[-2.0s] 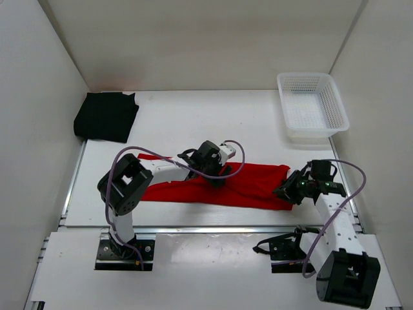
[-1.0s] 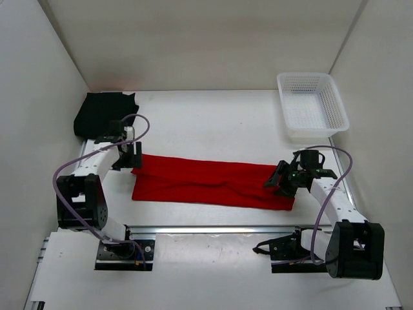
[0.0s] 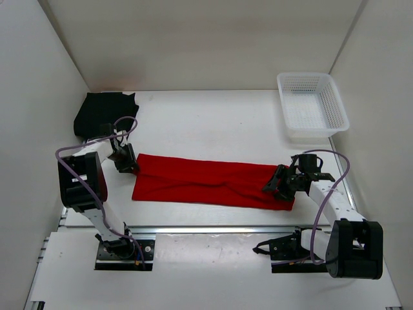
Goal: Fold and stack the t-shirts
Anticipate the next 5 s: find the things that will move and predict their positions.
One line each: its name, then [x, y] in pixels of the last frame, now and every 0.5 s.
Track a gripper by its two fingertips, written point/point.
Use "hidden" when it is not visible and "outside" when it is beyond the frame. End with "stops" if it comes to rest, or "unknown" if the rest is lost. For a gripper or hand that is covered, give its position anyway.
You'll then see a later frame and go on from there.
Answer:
red t-shirt: [214, 183] [214, 183] [214, 183] [214, 183] [214, 182] [216, 171] [216, 172] [216, 175] stops
robot's left gripper: [133, 172]/[140, 169] [136, 173]/[138, 173] [134, 174]/[139, 173] [136, 174]/[137, 173] [134, 164]/[135, 164] [143, 140]/[144, 139] [147, 155]/[148, 155] [143, 156]/[144, 155] [140, 158]/[141, 157] [135, 164]/[146, 160] [123, 154]/[138, 152]
robot's right gripper: [263, 190]/[271, 195] [264, 195]/[272, 199] [263, 190]/[274, 195] [265, 193]/[265, 193] [264, 169]/[264, 169] [267, 130]/[267, 130] [269, 141]/[269, 141] [275, 155]/[275, 155] [272, 164]/[272, 164] [269, 170]/[269, 170] [266, 164]/[266, 164]

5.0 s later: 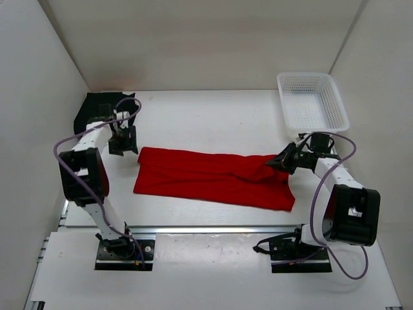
robot's left gripper: [123, 154]/[138, 152] [223, 141]/[225, 152] [244, 176]/[242, 181] [249, 162]/[248, 168] [236, 158]/[240, 165] [228, 160]/[234, 168] [215, 158]/[223, 166] [213, 160]/[220, 168] [212, 160]/[219, 168] stops
robot's right gripper: [266, 164]/[266, 164] [265, 148]/[265, 148] [264, 147]/[264, 147] [262, 147]/[262, 147] [264, 150]/[264, 150] [263, 145]/[264, 148] [270, 130]/[273, 134] [250, 173]/[254, 177] [253, 167]/[257, 171] [253, 163]/[257, 167] [254, 160]/[254, 160]

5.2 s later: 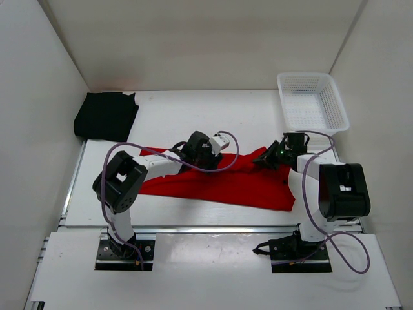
robot's left gripper: [210, 160]/[217, 169] [208, 160]/[216, 169] [209, 161]/[216, 170] [233, 175]/[238, 190] [234, 172]/[241, 188] [232, 170]/[239, 186] [231, 170]/[238, 186] [230, 170]/[237, 186] stops
robot's right gripper: [253, 161]/[253, 161] [250, 170]/[250, 170] [249, 174]/[250, 176] [262, 177]/[264, 180] [266, 183]/[268, 185] [262, 184]/[265, 186] [260, 186]/[261, 186] [266, 181]/[266, 181] [267, 184]/[267, 185] stops

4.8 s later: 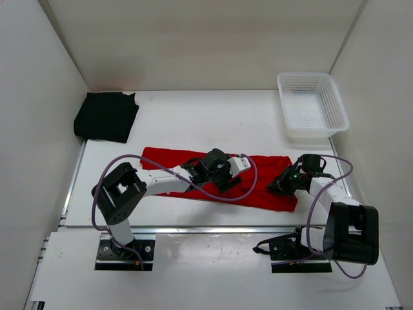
robot's left gripper: [227, 171]/[234, 186] [227, 172]/[234, 187] [226, 171]/[233, 186] [225, 171]/[232, 186] [222, 169]/[230, 184] [205, 165]/[216, 177] [225, 180]/[234, 186] [220, 178]/[230, 183] stops
robot's right gripper: [267, 187]/[268, 188] [268, 186]/[268, 186] [276, 182]/[276, 182] [279, 186]/[279, 186] [278, 183]/[282, 186] [250, 187]/[256, 187] [247, 181]/[254, 181] [245, 179]/[249, 179] [247, 181]/[247, 181] [244, 180]/[244, 180] [240, 185]/[246, 185]

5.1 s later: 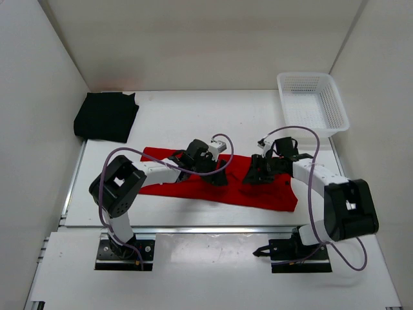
red t-shirt: [219, 179] [219, 179] [219, 179] [219, 179] [219, 180] [219, 180] [219, 180] [219, 180] [213, 175] [201, 169] [195, 167]
robot's left gripper: [219, 178]/[229, 184] [234, 182]/[242, 186] [236, 186]/[244, 190] [236, 186]/[244, 190] [235, 185]/[243, 189] [234, 185]/[243, 188] [235, 174]/[243, 179] [178, 139]/[188, 146] [156, 151]/[165, 157] [148, 174]/[159, 180] [151, 174]/[161, 179]
robot's right gripper: [243, 182]/[249, 183] [266, 186]/[271, 187] [268, 188]/[273, 191] [269, 188]/[269, 188] [273, 192]/[273, 192] [274, 199]/[274, 199] [281, 182]/[284, 183] [277, 171]/[277, 171] [267, 160]/[267, 160] [238, 128]/[239, 128] [262, 153]/[278, 152]

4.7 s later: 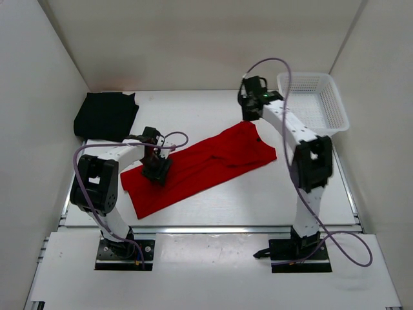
red t-shirt: [197, 167] [195, 167] [192, 167] [185, 161] [182, 155] stops
robot's left gripper: [154, 181]/[164, 185] [141, 166]/[154, 171] [130, 167]/[143, 171] [121, 174]/[135, 177] [123, 178]/[137, 181] [124, 176]/[138, 177] [118, 175]/[133, 173] [107, 175]/[125, 170] [120, 161]/[142, 160] [106, 151]/[128, 144] [104, 157]/[126, 150]
robot's right gripper: [247, 119]/[247, 119] [263, 160]/[282, 160] [265, 163]/[265, 163] [248, 146]/[248, 146] [237, 121]/[238, 121] [226, 151]/[233, 149] [173, 206]/[186, 203] [168, 205]/[185, 203] [160, 205]/[176, 208] [170, 212]/[183, 217] [152, 207]/[167, 211]

